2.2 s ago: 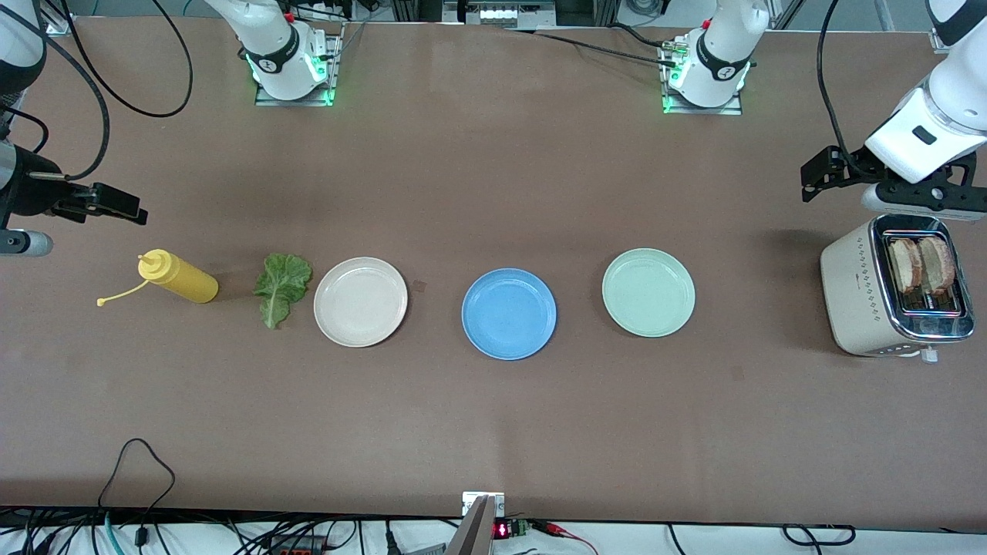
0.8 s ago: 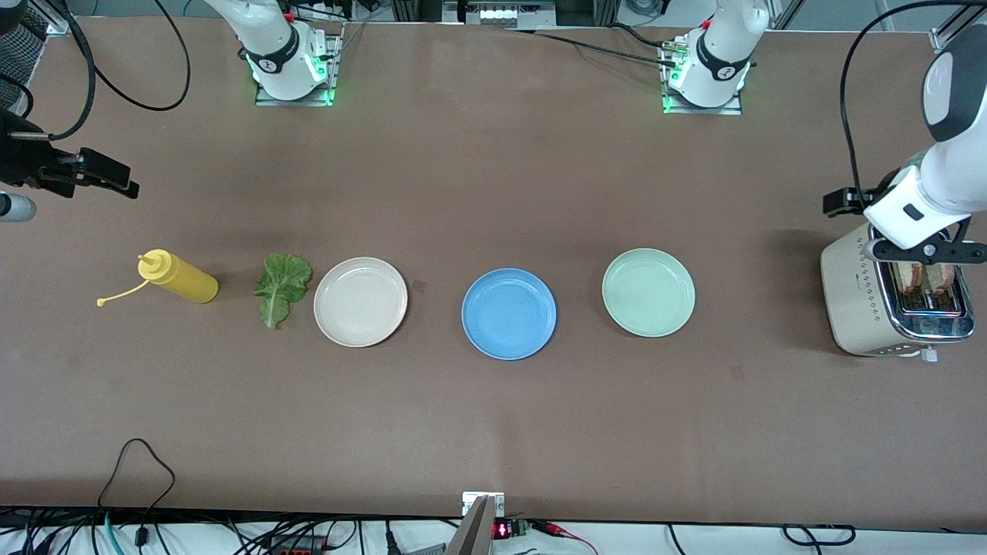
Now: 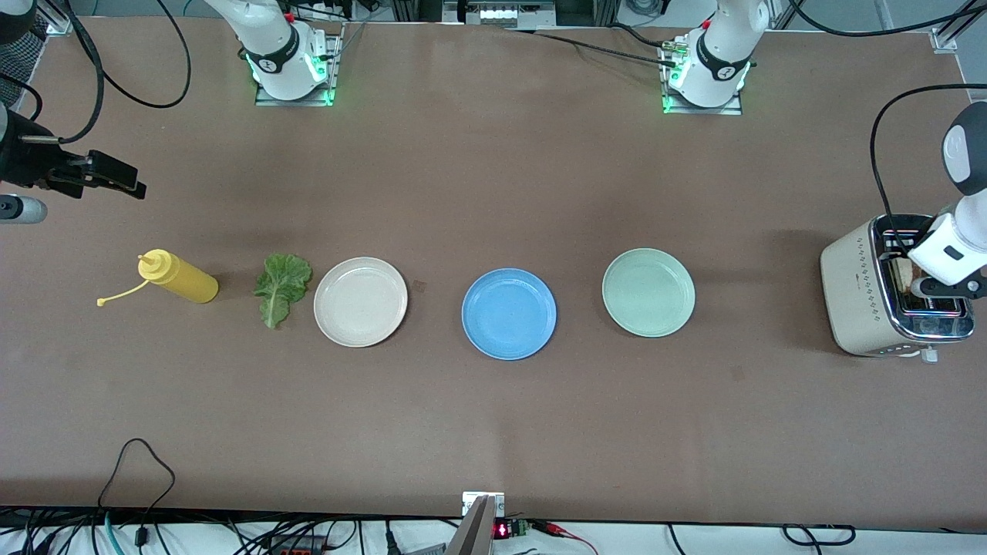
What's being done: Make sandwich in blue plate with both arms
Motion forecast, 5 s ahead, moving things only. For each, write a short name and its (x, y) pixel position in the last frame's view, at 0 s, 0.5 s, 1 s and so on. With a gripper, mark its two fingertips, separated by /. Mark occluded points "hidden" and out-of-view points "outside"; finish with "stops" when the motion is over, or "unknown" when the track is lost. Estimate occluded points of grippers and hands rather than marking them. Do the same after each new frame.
bread slice: (905, 267) (905, 267) (905, 267) (911, 253) (859, 248) (728, 264) (618, 281) (529, 298) (496, 306) (506, 310) (512, 313)
robot's left gripper: (884, 259)/(924, 259) (895, 268)/(929, 270) (900, 267)/(913, 267) (915, 245)/(924, 245) (891, 227)/(901, 228) (732, 244)/(740, 246) (586, 270)/(592, 273) (509, 300)/(513, 301) (505, 301)/(509, 303) (523, 296)/(540, 308) (602, 278)/(634, 307)
robot's right gripper: (83, 193)/(141, 193) (99, 211)/(152, 212) (115, 223)/(167, 224) (135, 233)/(185, 234) (170, 248)/(218, 246) (225, 287)/(270, 284) (247, 292)/(288, 292) (247, 302)/(288, 300) (246, 307)/(287, 306) (261, 308)/(280, 307) (268, 309)/(270, 309)

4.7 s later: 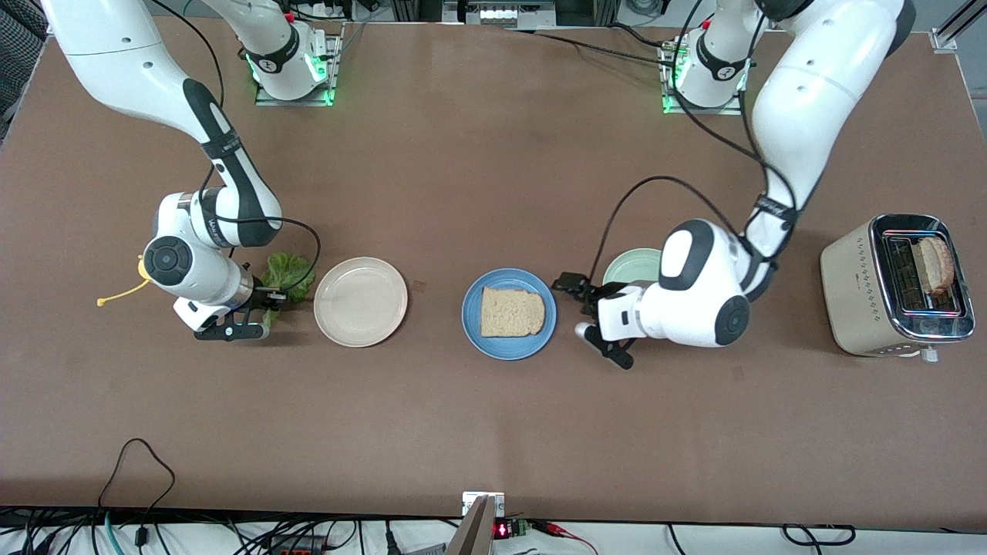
green lettuce leaf: (285, 285) (275, 275) (362, 274) (477, 274) (511, 296) stops
robot's left gripper: (553, 285)/(579, 307) (642, 281)/(679, 312) (738, 265)/(788, 295) (801, 252)/(863, 278) (792, 230)/(855, 245) stops
robot's right gripper: (268, 308)/(274, 308) (260, 303)/(262, 303) (316, 281)/(317, 281) (449, 283)/(450, 284) (482, 302)/(483, 304) (482, 294)/(493, 316) (418, 289)/(443, 323) (306, 270)/(344, 293) (190, 242)/(237, 242) (102, 233)/(147, 215) (74, 254)/(115, 224)

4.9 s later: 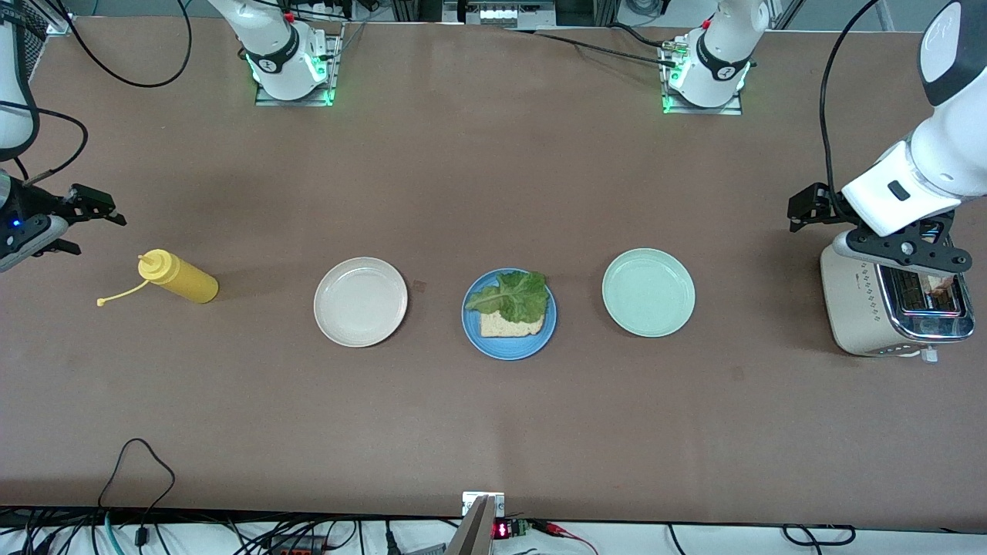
yellow squeeze bottle: (179, 276) (179, 276) (179, 276) (179, 276) (179, 276) (188, 280) (199, 303) (240, 297) (318, 279) (386, 266) (415, 271)
robot's right gripper: (78, 249)/(120, 222) (78, 261)/(111, 224) (127, 277)/(148, 239) (157, 295)/(176, 257) (178, 295)/(195, 258) (199, 296)/(210, 270) (216, 322)/(223, 300) (246, 324)/(251, 301) (307, 310)/(312, 288) (383, 280)/(387, 260) (418, 286)/(420, 267)

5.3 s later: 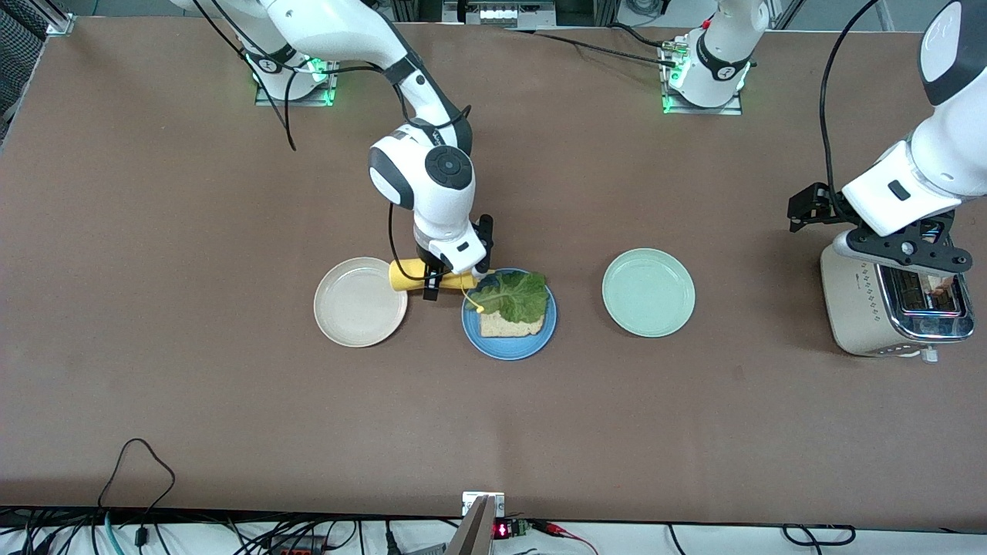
bread slice: (935, 265) (935, 265) (935, 265) (935, 265) (935, 265) (935, 265) (935, 265) (935, 265) (935, 265) (944, 255) (949, 231)
yellow squeeze bottle: (433, 277) (405, 291) (308, 290) (214, 287) (173, 272) (189, 267) stops
robot's left gripper: (793, 227)/(856, 241) (794, 227)/(856, 241) (794, 227)/(857, 240) (793, 224)/(855, 238) (809, 225)/(871, 236) (835, 236)/(891, 241) (908, 263)/(967, 264) (935, 267)/(984, 270) (937, 266)/(952, 267) (969, 249)/(978, 249) (974, 214)/(983, 214)
robot's right gripper: (430, 292)/(432, 274) (403, 309)/(408, 290) (317, 311)/(323, 289) (216, 307)/(219, 283) (187, 287)/(188, 265) (206, 277)/(207, 257) (214, 278)/(217, 260) (210, 288)/(215, 252) (165, 293)/(175, 254) (63, 293)/(80, 249) outside/(25, 225)

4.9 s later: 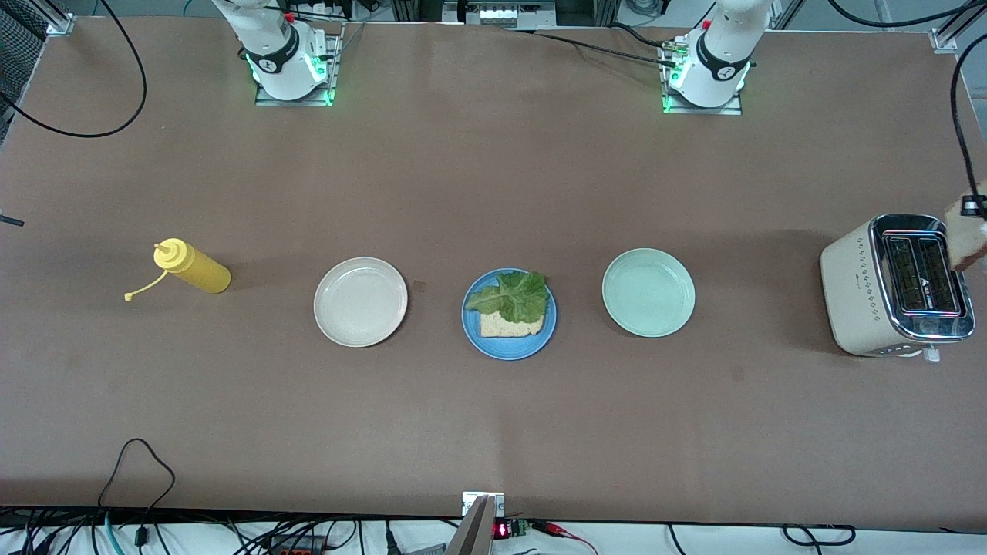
bread slice: (968, 231) (817, 231) (688, 247) (594, 276) (507, 306) (502, 302) (510, 310) (520, 316) stops
robot's left gripper: outside (835, 220)/(841, 222) (696, 235)/(700, 237) (564, 280)/(567, 281) (518, 299)/(521, 300) (510, 295)/(518, 297) (517, 292)/(542, 301) (561, 272)/(591, 291) (648, 229)/(693, 251) (745, 222)/(805, 234) (788, 212)/(852, 220)
robot's right gripper: (1, 281)/(26, 228) (39, 244)/(86, 190) (125, 231)/(183, 208) (102, 207)/(163, 198) (101, 206)/(163, 198) (116, 219)/(174, 213) (120, 232)/(178, 226) (106, 234)/(165, 230) stops

